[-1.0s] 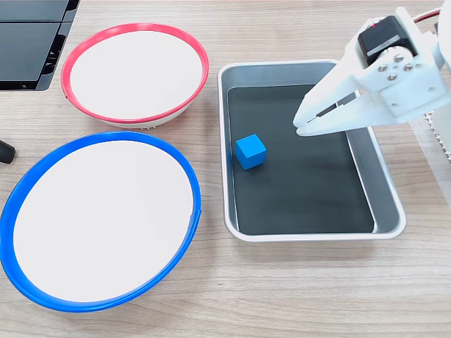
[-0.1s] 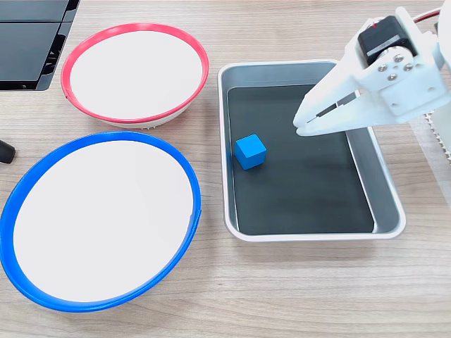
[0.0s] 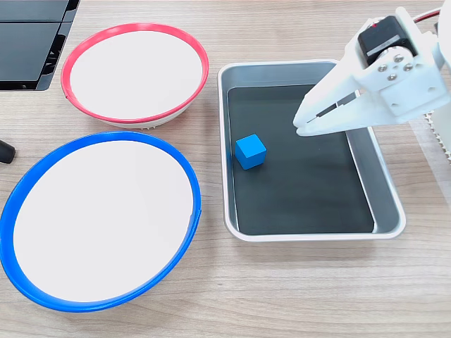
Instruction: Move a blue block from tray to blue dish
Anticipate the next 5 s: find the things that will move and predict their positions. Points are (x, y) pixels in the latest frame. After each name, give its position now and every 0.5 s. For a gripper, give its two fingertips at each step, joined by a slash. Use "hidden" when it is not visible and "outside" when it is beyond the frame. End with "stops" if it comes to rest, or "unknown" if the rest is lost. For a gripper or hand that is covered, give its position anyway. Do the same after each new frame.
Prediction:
blue block: (250, 152) (250, 152) (250, 152) (250, 152) (250, 152) (252, 147) (255, 140) (191, 174) (83, 234) (94, 234) (103, 233)
white robot gripper: (295, 124)/(297, 132) (293, 80)/(297, 85) (236, 51)/(240, 59) (238, 100)/(267, 126) (242, 130)/(272, 163) (244, 134)/(266, 165) (246, 133)/(259, 161) (175, 155)/(175, 185) (55, 194)/(38, 228) (157, 131)/(150, 152) (256, 82)/(256, 93)

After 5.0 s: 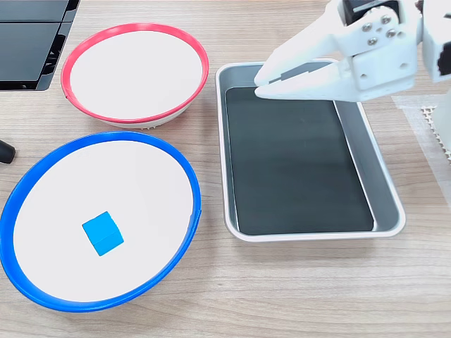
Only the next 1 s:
white robot gripper: (256, 82)/(256, 93) (288, 108)/(290, 118) (293, 115)/(296, 123)

